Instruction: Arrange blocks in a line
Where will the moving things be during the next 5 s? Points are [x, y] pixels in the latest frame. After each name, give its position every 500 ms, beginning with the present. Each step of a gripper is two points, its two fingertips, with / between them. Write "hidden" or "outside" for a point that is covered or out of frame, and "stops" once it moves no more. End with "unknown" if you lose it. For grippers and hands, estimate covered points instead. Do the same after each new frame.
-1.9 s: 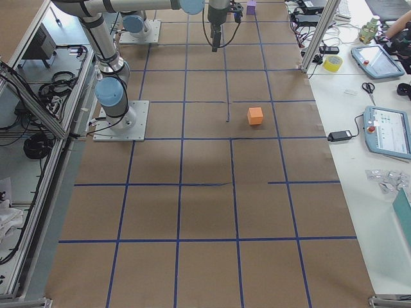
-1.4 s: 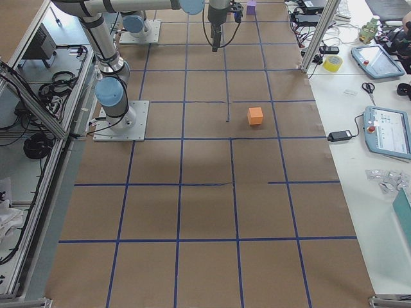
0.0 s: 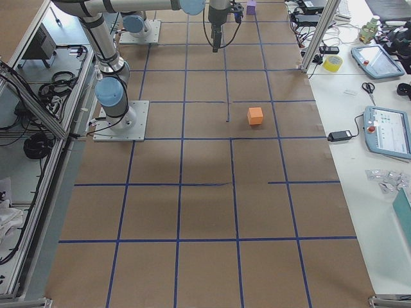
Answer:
orange block: [255, 116] [255, 116] [255, 116] [255, 116] [255, 116] [255, 116] [255, 116] [255, 116] [255, 114] [257, 106] [253, 87]
robot's right gripper: [213, 39]/[215, 52] [216, 41]/[217, 54] [225, 49]/[230, 62] [235, 72]/[243, 85] [253, 97]/[262, 110] [257, 104]/[264, 117] [256, 104]/[263, 117] [255, 108]/[261, 121] [254, 112]/[259, 121] [258, 95]/[261, 103] [253, 67]/[254, 75]

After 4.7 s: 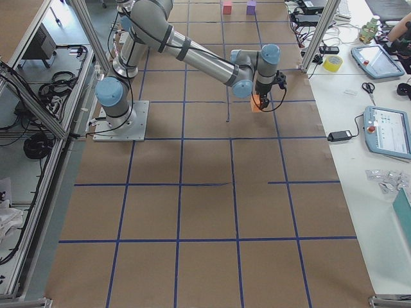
orange block: [258, 103] [251, 78] [245, 61] [244, 61] stops
robot's left gripper: outside outside outside outside outside outside outside/[222, 3] [233, 21]/[233, 28] [242, 43]/[243, 50] [244, 54]/[245, 62] [248, 54]/[248, 60]
robot's right gripper: [257, 83]/[259, 91] [251, 62]/[251, 70] [246, 58]/[245, 65] [244, 58]/[243, 65] [243, 55]/[243, 65] [245, 46]/[244, 57] [248, 39]/[250, 51] [250, 45]/[253, 57] [241, 50]/[242, 62] [232, 51]/[233, 63] [231, 46]/[232, 59]

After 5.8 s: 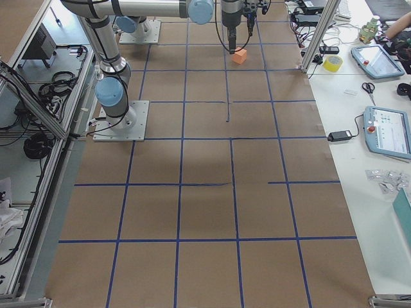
orange block: [239, 56] [239, 56] [239, 56] [238, 55] [239, 55] [240, 51] hidden hidden [170, 15] stops
robot's left gripper: [250, 36]/[250, 36] [247, 42]/[249, 44] [240, 44]/[248, 50] [235, 47]/[245, 54] [238, 49]/[243, 54] [240, 45]/[244, 50] [244, 25]/[246, 29] [246, 5]/[246, 5] [245, 3]/[245, 3] [238, 2]/[238, 2] outside/[215, 2]
robot's right gripper: [231, 40]/[232, 54] [228, 41]/[228, 55] [226, 44]/[227, 57] stops

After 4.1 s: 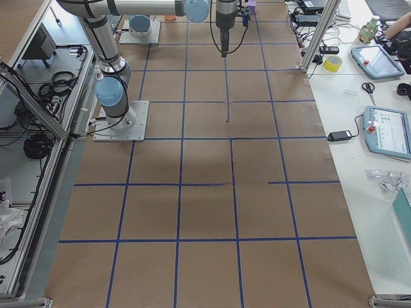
robot's left gripper: [245, 3]/[245, 3] [233, 1]/[233, 1] outside/[209, 2] outside/[196, 3] outside/[188, 3] outside outside/[182, 3] [173, 2]/[180, 6] [171, 4]/[178, 8] [170, 8]/[178, 11] [169, 9]/[177, 12]

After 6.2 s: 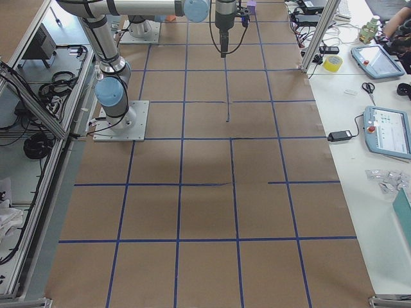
robot's left gripper: [167, 10]/[175, 12] [166, 10]/[174, 12] [167, 11]/[174, 12] [167, 11]/[174, 12] [167, 11]/[174, 12] [167, 11]/[174, 12] [168, 12]/[174, 13] [168, 18]/[172, 18] [170, 10]/[174, 10] outside outside

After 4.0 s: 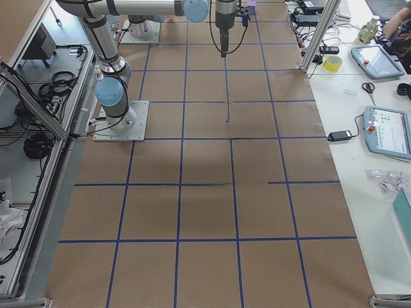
robot's left gripper: [170, 10]/[174, 11] outside outside outside outside outside outside outside [243, 1]/[242, 4] [241, 3]/[241, 6] [241, 3]/[240, 6]

